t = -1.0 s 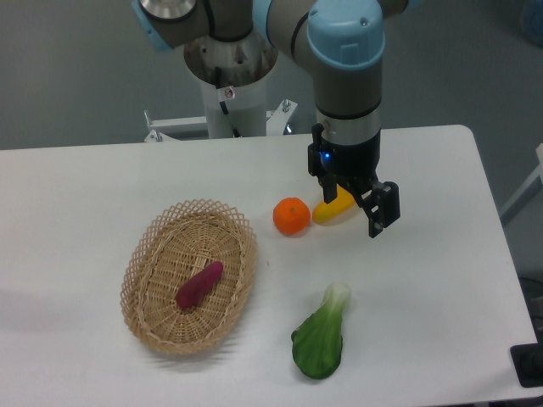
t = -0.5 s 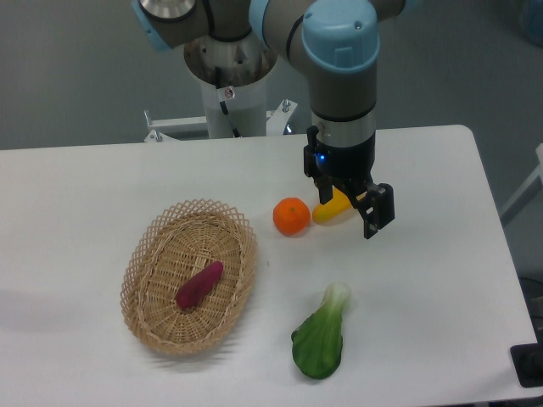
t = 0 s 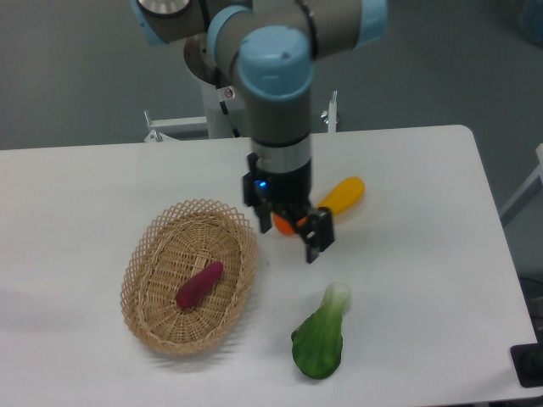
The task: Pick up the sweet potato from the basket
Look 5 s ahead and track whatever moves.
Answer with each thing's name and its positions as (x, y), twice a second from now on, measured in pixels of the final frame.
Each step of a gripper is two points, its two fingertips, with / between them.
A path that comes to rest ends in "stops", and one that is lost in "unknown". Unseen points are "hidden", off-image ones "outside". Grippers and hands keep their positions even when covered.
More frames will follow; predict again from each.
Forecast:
purple sweet potato: (199, 285) (199, 285) (199, 285) (199, 285) (199, 285) (201, 286) (211, 290) (220, 295) (255, 296) (338, 259) (388, 232)
gripper: (317, 255)/(275, 228) (244, 268)/(200, 246) (216, 277)/(177, 253) (206, 296)/(170, 272) (207, 296)/(172, 273) (201, 295)/(180, 280) (197, 294)/(184, 285) (201, 293)/(190, 286) (251, 309)/(238, 301) (336, 270)/(322, 261) (394, 239)/(380, 230)

